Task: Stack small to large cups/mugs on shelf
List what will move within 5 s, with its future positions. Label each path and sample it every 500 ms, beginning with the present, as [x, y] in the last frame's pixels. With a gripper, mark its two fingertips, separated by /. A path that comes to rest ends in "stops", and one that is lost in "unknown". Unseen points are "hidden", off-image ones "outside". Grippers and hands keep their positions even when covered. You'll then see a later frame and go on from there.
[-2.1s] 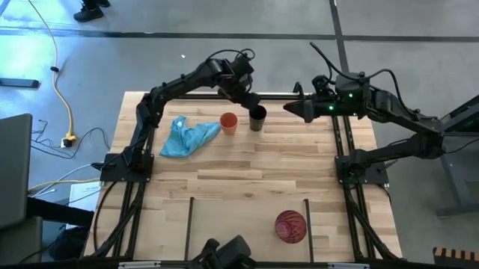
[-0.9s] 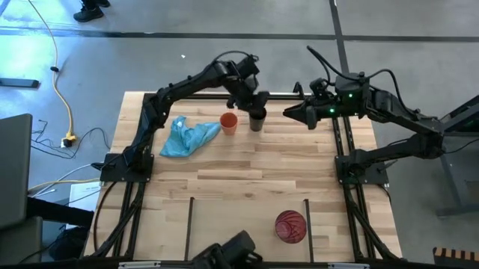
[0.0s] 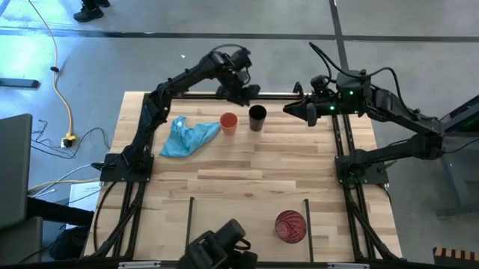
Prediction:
robot's left gripper: [244, 106]/[249, 106] [249, 116]/[254, 116] [255, 125]/[260, 124] [258, 137]/[262, 139] [255, 125]/[254, 131] [250, 110]/[249, 115] [253, 114]/[252, 119] [255, 116]/[255, 121] stops
robot's right gripper: [283, 109]/[284, 107] [283, 111]/[284, 108] [283, 113]/[284, 110] [292, 116]/[294, 113] [292, 117]/[294, 114] [291, 123]/[294, 119] [290, 120]/[292, 116] stops

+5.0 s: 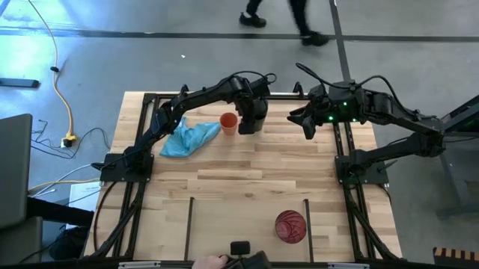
robot's left gripper: [253, 118]/[253, 123] [251, 118]/[251, 123] [252, 114]/[252, 119] [242, 106]/[243, 111] [233, 109]/[233, 114] [233, 120]/[234, 126] [232, 121]/[233, 126] [230, 123]/[231, 129] [230, 124]/[231, 130] [238, 120]/[239, 125] [238, 119]/[239, 125]
robot's right gripper: [287, 117]/[290, 114] [283, 121]/[285, 117] [287, 117]/[290, 113] [280, 105]/[283, 103] [271, 104]/[274, 103] [267, 107]/[270, 106] [259, 114]/[262, 114] [262, 110]/[265, 110] [285, 122]/[289, 120] [299, 116]/[301, 112] [308, 108]/[310, 103]

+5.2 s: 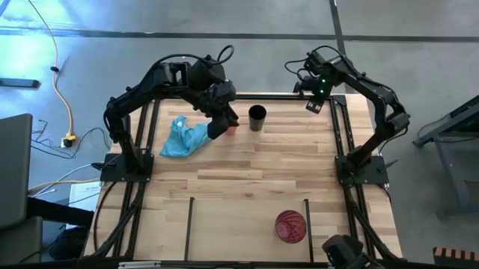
robot's left gripper: [238, 119]/[239, 125] [239, 118]/[240, 124] [240, 119]/[241, 125] [242, 124]/[242, 130] [239, 127]/[240, 133] [236, 135]/[236, 141] [227, 138]/[227, 144] [226, 139]/[226, 145] [226, 139]/[225, 146] [208, 133]/[206, 140] [163, 125]/[161, 132]
robot's right gripper: [313, 105]/[315, 101] [297, 109]/[298, 105] [282, 117]/[283, 113] [273, 113]/[275, 110] [262, 116]/[264, 113] [262, 114]/[266, 113] [260, 117]/[265, 116] [265, 115]/[270, 116] [263, 116]/[268, 117] [261, 116]/[266, 118] [260, 118]/[264, 121]

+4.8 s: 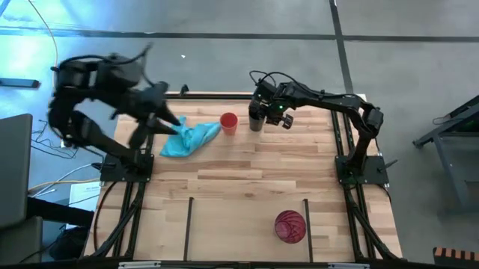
dark gray cup: [257, 118] [255, 116] [256, 116] [256, 117] [256, 124] [253, 134] [249, 143] [247, 147] stops
robot's left gripper: [181, 126]/[179, 134] [153, 128]/[151, 134] [153, 128]/[151, 135] [153, 128]/[151, 135] [153, 126]/[152, 133] [162, 127]/[161, 133] [173, 130]/[171, 136] [179, 131]/[178, 138] [188, 128]/[187, 135] [223, 134]/[224, 140] [233, 128]/[236, 133]
robot's right gripper: [261, 119]/[265, 122] [256, 116]/[261, 119] [259, 114]/[263, 118] [261, 116]/[266, 119] [260, 125]/[264, 127] [257, 137]/[261, 138] [255, 147]/[258, 147] [249, 150]/[256, 151] [247, 141]/[254, 142] [264, 136]/[268, 132] [300, 134]/[298, 124]

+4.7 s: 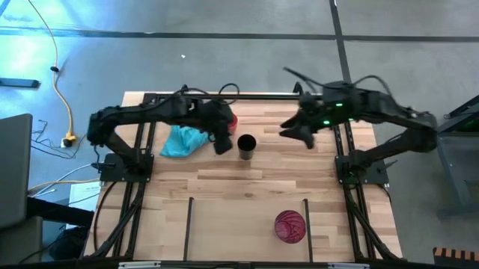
dark gray cup: [246, 147] [246, 147] [248, 148] [249, 148] [249, 148] [249, 148] [248, 150] [246, 151] [243, 150] [239, 149] [235, 163]
robot's left gripper: [229, 128]/[231, 134] [234, 131]/[237, 135] [239, 135]/[242, 138] [241, 137]/[245, 140] [241, 137]/[244, 140] [241, 137]/[244, 140] [240, 139]/[243, 142] [241, 142]/[241, 143] [236, 144]/[236, 144] [235, 133]/[235, 133] [231, 148]/[231, 148]
robot's right gripper: [279, 134]/[280, 127] [307, 133]/[304, 122] [306, 134]/[304, 123] [306, 134]/[304, 123] [306, 134]/[304, 123] [306, 134]/[304, 123] [306, 134]/[304, 123] [306, 134]/[304, 123] [305, 133]/[303, 121] [305, 130]/[304, 119] [318, 114]/[319, 102]

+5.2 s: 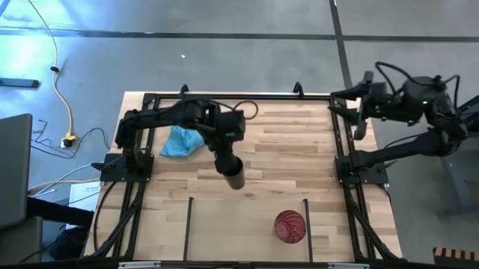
dark gray cup: [234, 173] [234, 188] [237, 197] [239, 206] [241, 213] [243, 219] [243, 220] [242, 220] [242, 222] stops
robot's left gripper: [230, 157]/[230, 157] [231, 172]/[231, 172] [233, 176]/[233, 176] [234, 187]/[234, 187] [239, 199]/[239, 199] [241, 202]/[241, 202] [239, 204]/[239, 204] [240, 203]/[240, 203] [239, 205]/[239, 205] stops

